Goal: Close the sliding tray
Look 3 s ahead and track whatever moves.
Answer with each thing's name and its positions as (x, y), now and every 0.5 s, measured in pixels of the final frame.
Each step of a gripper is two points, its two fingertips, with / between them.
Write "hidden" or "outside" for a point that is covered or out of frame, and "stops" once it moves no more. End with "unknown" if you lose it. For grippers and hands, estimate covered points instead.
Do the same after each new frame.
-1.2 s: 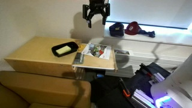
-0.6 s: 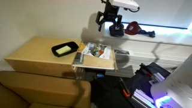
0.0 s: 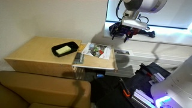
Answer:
wooden sliding tray: (96, 58) (96, 58) (96, 58) (96, 58) (96, 58) (90, 57) (79, 56)
printed magazine: (97, 51) (97, 51) (97, 51) (97, 51) (97, 51) (94, 51) (89, 51)
black robot gripper: (112, 39)/(124, 42) (122, 45)/(133, 48) (119, 50)/(130, 53) (118, 54)/(128, 57) (118, 58)/(127, 61) (109, 62)/(117, 66) (95, 62)/(104, 66)

